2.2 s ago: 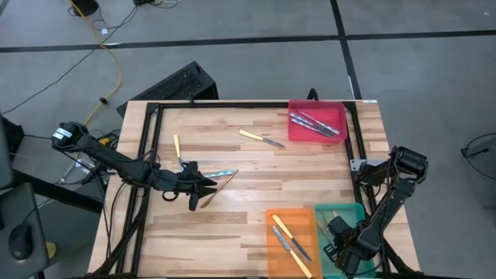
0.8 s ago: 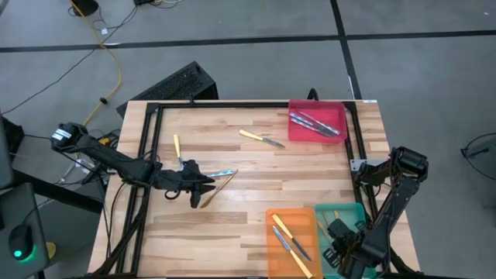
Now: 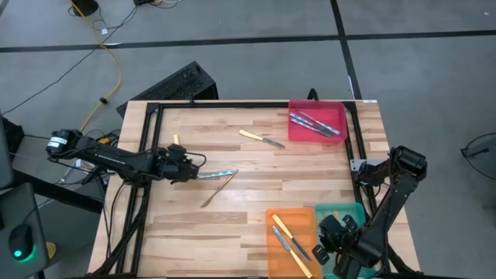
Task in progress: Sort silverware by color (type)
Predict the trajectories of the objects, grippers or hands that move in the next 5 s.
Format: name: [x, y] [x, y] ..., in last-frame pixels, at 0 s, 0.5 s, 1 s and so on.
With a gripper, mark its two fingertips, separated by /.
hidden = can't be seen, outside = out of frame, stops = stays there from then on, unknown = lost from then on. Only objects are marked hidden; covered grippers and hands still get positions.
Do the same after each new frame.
yellow-handled knife: [179, 157] [179, 157] [179, 157] [178, 157] [178, 157] [177, 157] [190, 157] [203, 157] [208, 161] [210, 165] [211, 170]
robot's left gripper: [187, 156]/[192, 159] [173, 143]/[179, 144] [177, 143]/[183, 144] [173, 148]/[179, 148] [175, 151]/[180, 151] [179, 152]/[179, 152] [192, 151]/[193, 151] [207, 152]/[208, 152] [216, 155]/[216, 156] [216, 160]/[216, 161] [214, 168]/[214, 169]
robot's right gripper: [320, 236]/[323, 233] [315, 233]/[318, 230] [313, 232]/[316, 228] [311, 231]/[315, 227] [310, 230]/[313, 226] [308, 228]/[311, 224] [306, 227]/[309, 223] [296, 217]/[299, 213] [267, 204]/[270, 200] [237, 195]/[241, 188] [220, 186]/[226, 176]

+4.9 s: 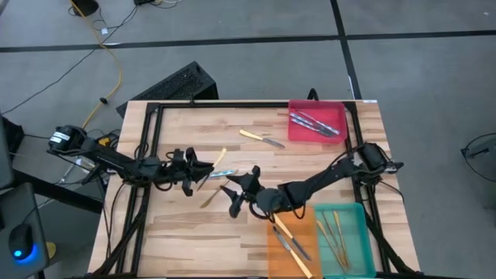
yellow-handled knife: [212, 169] [209, 173] [208, 174] [208, 174] [208, 173] [209, 172] [211, 170] [214, 169] [229, 173] [244, 177] [271, 205]
robot's right gripper: [220, 186]/[226, 177] [217, 182]/[224, 171] [212, 178]/[217, 167] [211, 171]/[217, 161] [210, 168]/[214, 157] [207, 168]/[211, 158] [207, 167]/[209, 163] [211, 164]/[213, 162] [221, 160]/[223, 158] [238, 170]/[240, 168] [266, 212]/[267, 209]

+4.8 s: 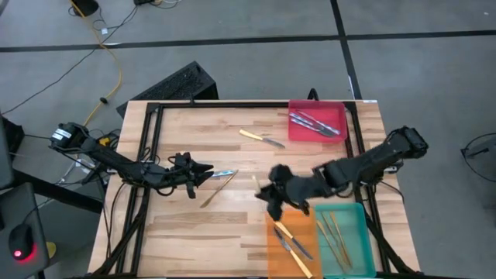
yellow-handled knife: [261, 194] [286, 222] [288, 230] [290, 232] [293, 231] [294, 234] [293, 235] stops
robot's right gripper: [254, 196]/[255, 193] [279, 222]/[281, 219] [279, 228]/[281, 226] [282, 230]/[284, 227] [284, 229]/[287, 226] [283, 230]/[286, 228] stops

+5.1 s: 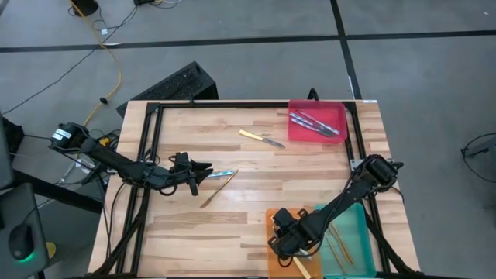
robot's right gripper: [281, 232]/[284, 229] [280, 231]/[284, 228] [278, 235]/[281, 231] [276, 240]/[283, 232] [276, 241]/[282, 233] [275, 242]/[280, 232] [262, 234]/[267, 224] [228, 203]/[233, 193] [225, 186]/[229, 176] [222, 167]/[227, 158] [219, 161]/[224, 152]

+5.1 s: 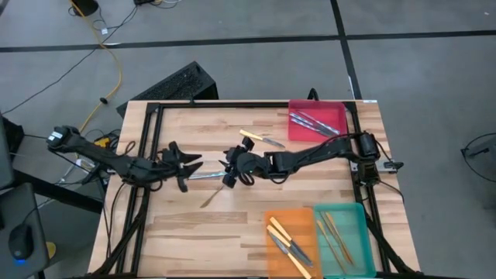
knife with blue patterned handle: [209, 175] [209, 175] [209, 175] [213, 174] [218, 171] [216, 166] [213, 166] [211, 171] stops
robot's left gripper: [202, 157]/[204, 162] [197, 153]/[198, 158] [198, 155]/[199, 160] [196, 156]/[199, 160] [196, 156]/[198, 160] [196, 156]/[198, 160] [196, 156]/[198, 160] [193, 155]/[195, 157] [193, 154]/[196, 157] [198, 159]/[200, 163] [199, 159]/[200, 164]
robot's right gripper: [219, 161]/[223, 152] [217, 163]/[221, 154] [213, 172]/[216, 163] [222, 178]/[226, 171] [224, 174]/[226, 172] [224, 175]/[225, 173] [220, 171]/[221, 169] [214, 175]/[215, 173] [221, 161]/[221, 161] [223, 168]/[223, 165] [217, 175]/[220, 164]

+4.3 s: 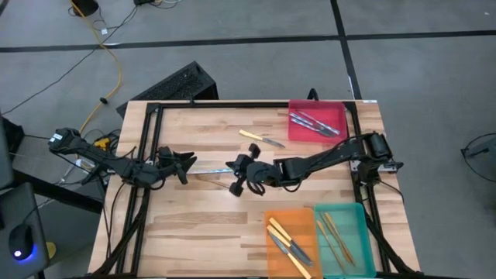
knife with blue patterned handle: [214, 171] [214, 171] [214, 171] [214, 169] [215, 164] [212, 162] [208, 157] [215, 151] [230, 143] [247, 148] [272, 163]
robot's right gripper: [227, 164]/[227, 163] [220, 176]/[222, 167] [217, 174]/[219, 164] [220, 175]/[223, 166] [223, 169]/[224, 168] [221, 167]/[221, 166] [214, 164]/[215, 162] [220, 158]/[221, 157] [236, 154]/[237, 153] [253, 157]/[254, 156] [276, 172]/[277, 171]

